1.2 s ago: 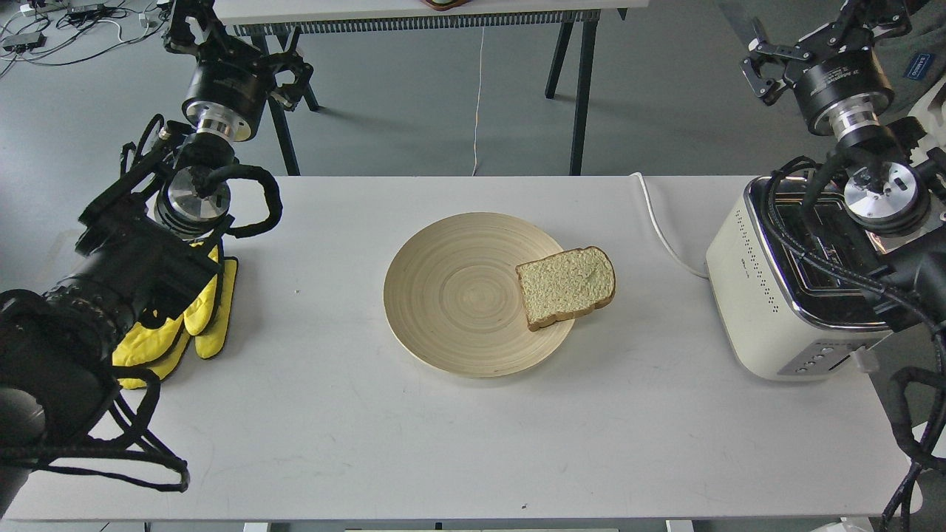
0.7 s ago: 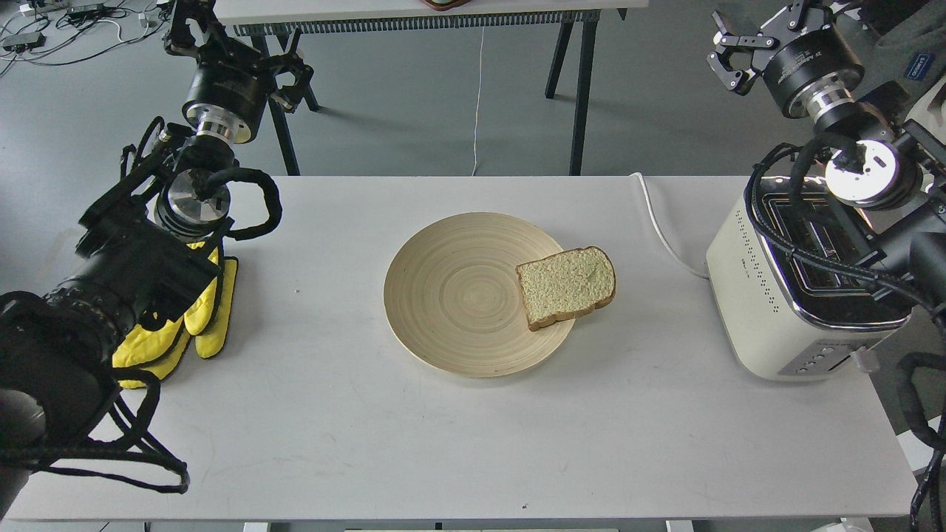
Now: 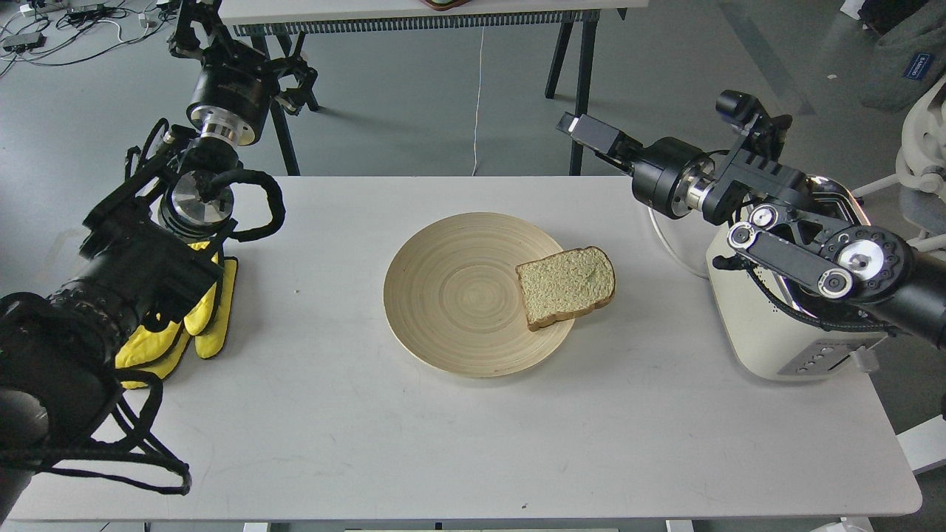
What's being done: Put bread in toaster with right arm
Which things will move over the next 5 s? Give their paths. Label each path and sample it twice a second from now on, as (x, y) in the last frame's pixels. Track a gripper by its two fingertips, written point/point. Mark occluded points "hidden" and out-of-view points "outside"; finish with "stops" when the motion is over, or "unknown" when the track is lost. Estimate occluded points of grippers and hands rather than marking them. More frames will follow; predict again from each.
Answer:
slice of bread: (566, 287) (566, 287) (565, 287) (560, 285) (665, 239) (809, 196) (861, 186) (843, 188) (847, 192) (847, 205) (827, 223)
robot's right gripper: (568, 114)/(597, 140) (578, 229)/(612, 228) (582, 275)/(608, 276) (592, 270)/(595, 271) (676, 147)/(679, 147) (890, 118)/(895, 117) (896, 156)/(901, 155) (864, 166)/(869, 165) (885, 162)/(890, 162) (891, 179)/(896, 178) (870, 202)/(881, 202)

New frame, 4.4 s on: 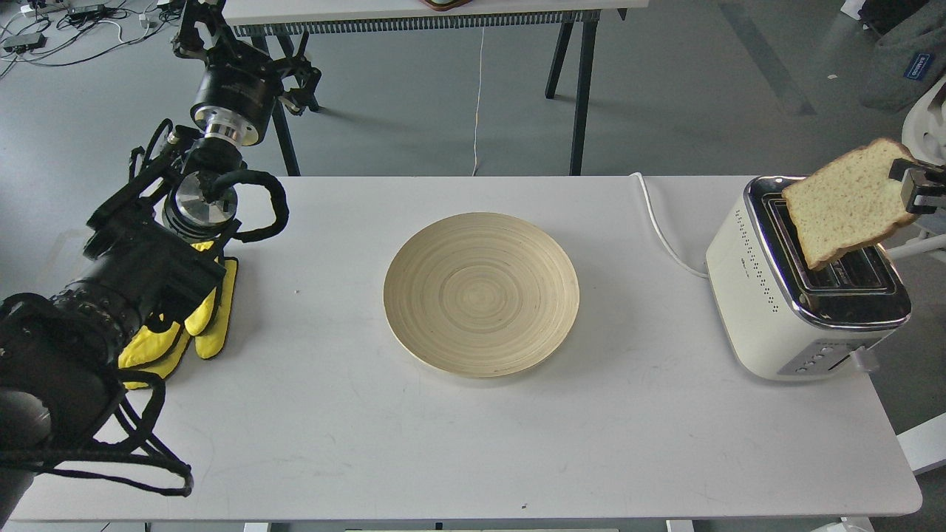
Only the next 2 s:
slice of bread: (850, 202) (830, 221) (811, 238) stops
robot's right gripper: (893, 173)/(898, 172) (878, 197)/(884, 197) (798, 193)/(856, 193) outside/(773, 65) outside/(688, 29)

